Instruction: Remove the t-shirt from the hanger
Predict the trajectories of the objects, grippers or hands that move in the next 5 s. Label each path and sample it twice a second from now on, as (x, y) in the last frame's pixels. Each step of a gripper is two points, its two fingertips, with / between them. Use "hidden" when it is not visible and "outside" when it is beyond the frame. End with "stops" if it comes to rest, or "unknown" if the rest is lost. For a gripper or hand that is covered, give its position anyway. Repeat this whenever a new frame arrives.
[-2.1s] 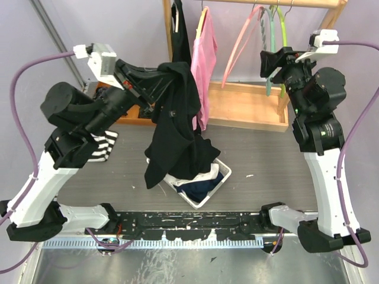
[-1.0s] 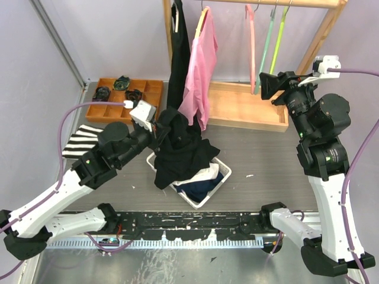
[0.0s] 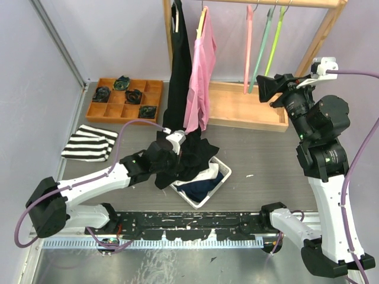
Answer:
pink t-shirt: (200, 72) (200, 72) (200, 72) (200, 72) (200, 72) (200, 72) (201, 72) (203, 73) (204, 73) (210, 77) (216, 83)
yellow hanger: (201, 37) (201, 37) (201, 37) (201, 37) (201, 37) (201, 37) (202, 36) (203, 36) (204, 36) (211, 37) (220, 40)
robot's left gripper: (185, 167)/(185, 167) (192, 174)/(192, 174) (183, 172)/(190, 176) (170, 167)/(183, 173) (165, 161)/(178, 169) (159, 155)/(172, 163) (160, 155)/(173, 163) (160, 154)/(174, 162) (162, 154)/(175, 162) (162, 152)/(176, 160) (163, 145)/(177, 152)
robot's right gripper: (259, 75)/(276, 74) (240, 66)/(254, 64) (196, 58)/(211, 55) (186, 54)/(202, 53) (186, 48)/(203, 48) (191, 45)/(204, 46) (194, 45)/(204, 45) (203, 46)/(207, 46) (205, 43)/(210, 43) (212, 37)/(217, 37) (223, 49)/(227, 49)

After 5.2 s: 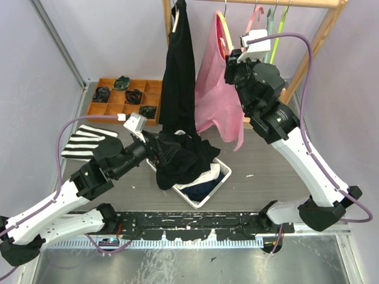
pink t-shirt: (220, 86) (226, 82) (232, 79) (232, 89) (232, 100) (232, 102) (232, 103) (232, 104) (237, 105) (236, 106) (235, 110)
yellow hanger: (224, 41) (231, 38) (238, 36) (235, 49) (232, 62) (231, 64) (231, 64) (232, 65) (238, 67) (238, 70) (236, 74)
robot's left gripper: (166, 135)/(181, 143) (177, 104)/(195, 113) (183, 93)/(202, 104) (184, 83)/(204, 94) (196, 67)/(217, 78) (199, 54)/(221, 63) (200, 39)/(221, 46) (215, 46)/(215, 46) (230, 57)/(230, 57) (224, 65)/(238, 80) (217, 52)/(234, 70)
robot's right gripper: (228, 55)/(233, 55) (239, 65)/(244, 64) (255, 57)/(260, 56) (254, 72)/(259, 70) (249, 85)/(253, 84) (248, 86)/(252, 85) (247, 87)/(251, 86) (248, 89)/(252, 87) (251, 88)/(255, 87) (250, 88)/(254, 87) (247, 92)/(251, 92)

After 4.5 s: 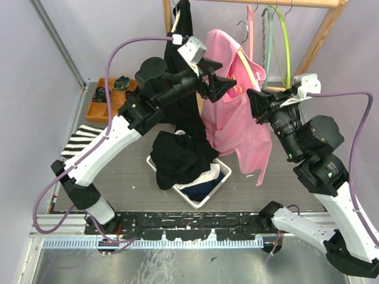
pink t-shirt: (236, 106) (235, 111) (234, 115) (234, 116) (233, 113) (231, 108) (229, 101) (227, 100) (227, 101) stops
yellow hanger: (238, 70) (236, 74) (234, 78) (233, 79) (231, 76) (226, 71) (221, 64) (220, 63) (221, 63) (223, 65) (223, 66)
robot's left gripper: (223, 65)/(237, 80) (217, 51)/(234, 69) (229, 48)/(243, 62) (236, 52)/(242, 58) (239, 55)/(239, 55) (235, 53)/(235, 53) (223, 34)/(223, 34) (223, 35)/(223, 35) (220, 28)/(220, 28) (217, 26)/(217, 26) (219, 29)/(219, 29)
robot's right gripper: (250, 88)/(254, 87) (247, 93)/(251, 92) (245, 94)/(249, 93) (245, 95)/(249, 94) (245, 95)/(249, 94) (247, 99)/(261, 95) (250, 114)/(264, 110) (259, 124)/(263, 123) (260, 133)/(260, 133) (253, 144)/(254, 144) (256, 142)/(264, 140)

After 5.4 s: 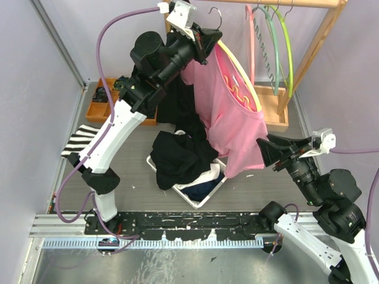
pink t-shirt: (227, 105) (227, 106) (223, 108) (218, 112) (217, 116) (219, 119) (221, 119) (223, 117) (223, 119) stops
yellow hanger: (223, 68) (223, 69) (228, 74) (228, 89) (230, 104) (235, 114) (239, 117) (241, 118) (244, 121) (245, 124) (246, 124)
robot's left gripper: (220, 31)/(220, 31) (221, 32)/(221, 32) (223, 36)/(223, 36) (228, 48)/(228, 48) (236, 73)/(236, 73) (241, 81)/(241, 81) (247, 84)/(247, 84) (250, 87)/(250, 87) (251, 90)/(251, 90) (234, 71)/(248, 84) (224, 94)/(238, 110)
robot's right gripper: (257, 136)/(266, 132) (257, 128)/(257, 128) (257, 146)/(257, 146) (261, 142)/(267, 141) (278, 131)/(289, 128) (248, 123)/(259, 120) (246, 123)/(257, 120) (247, 121)/(254, 119) (251, 120)/(254, 119) (254, 122)/(257, 121) (254, 123)/(257, 122)

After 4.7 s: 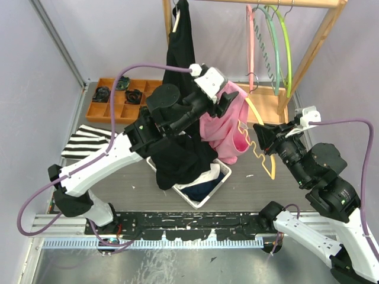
pink t-shirt: (224, 122) (224, 122) (224, 121) (223, 117) (220, 107) (216, 106) (207, 98) (190, 98) (174, 113) (176, 136) (184, 150)
yellow hanger: (246, 124) (246, 125) (246, 125) (252, 123) (264, 119) (278, 118) (281, 118) (277, 118) (273, 116) (269, 116) (265, 118)
robot's left gripper: (226, 78)/(240, 92) (226, 96)/(240, 112) (233, 99)/(241, 109) (235, 92)/(235, 92) (215, 60)/(215, 60) (214, 59)/(214, 59) (209, 51)/(209, 51) (150, 35)/(150, 35) (144, 55)/(144, 55) (163, 90)/(163, 90) (189, 126)/(189, 126)
robot's right gripper: (254, 122)/(258, 121) (253, 123)/(256, 122) (255, 124)/(258, 123) (257, 124)/(260, 123) (277, 130)/(281, 129) (301, 136)/(304, 135) (301, 135)/(304, 134) (295, 134)/(298, 133) (290, 132)/(293, 131) (286, 131)/(290, 131) (280, 132)/(283, 131)

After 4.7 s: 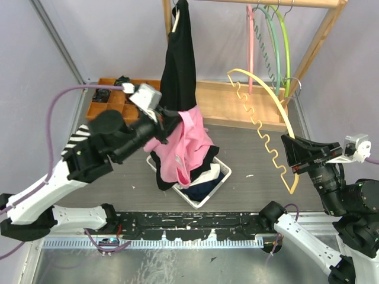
pink t-shirt: (181, 145) (187, 154) (185, 154) (185, 155) (187, 159) stops
yellow hanger: (267, 118) (262, 119) (252, 117) (247, 114) (243, 109) (240, 105) (237, 94) (229, 72) (228, 46) (231, 37) (225, 40)
robot's left gripper: (184, 114)/(184, 114) (190, 134)/(190, 134) (179, 138)/(179, 138) (181, 144)/(181, 144) (185, 148)/(185, 148) (174, 144)/(188, 150) (161, 133)/(180, 140) (148, 129)/(171, 138) (144, 133)/(167, 141) stops
robot's right gripper: (283, 132)/(286, 131) (276, 131)/(279, 131) (262, 125)/(265, 124) (255, 121)/(258, 120) (251, 116)/(254, 115) (248, 112)/(252, 112) (245, 103)/(249, 102) (237, 75)/(240, 75) (230, 46)/(234, 46) (238, 34)/(241, 35) (228, 38)/(231, 38)

